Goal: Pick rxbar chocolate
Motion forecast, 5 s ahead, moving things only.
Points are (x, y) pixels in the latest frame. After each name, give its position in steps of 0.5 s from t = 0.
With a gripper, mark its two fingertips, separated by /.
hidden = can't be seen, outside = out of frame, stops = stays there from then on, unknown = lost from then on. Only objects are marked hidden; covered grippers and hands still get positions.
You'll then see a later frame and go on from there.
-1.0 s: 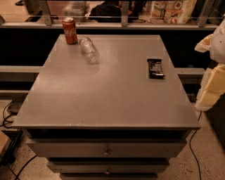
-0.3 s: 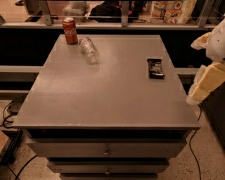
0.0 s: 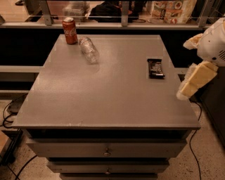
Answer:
white gripper with yellow fingers: (180, 96)/(184, 45) (170, 87)/(180, 44) (163, 77)/(177, 42) (160, 75)/(175, 42) (157, 74)/(174, 42) (152, 76)/(169, 46) (148, 78)/(165, 50) (144, 79)/(161, 54) (143, 78)/(157, 58) (144, 76)/(154, 60) (144, 73)/(152, 61)

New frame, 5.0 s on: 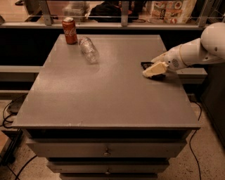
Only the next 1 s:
black rxbar chocolate bar: (153, 71) (153, 62) (152, 37)
white gripper with yellow fingers: (144, 73)/(152, 61) (146, 60)/(151, 50) (151, 22)/(150, 20)

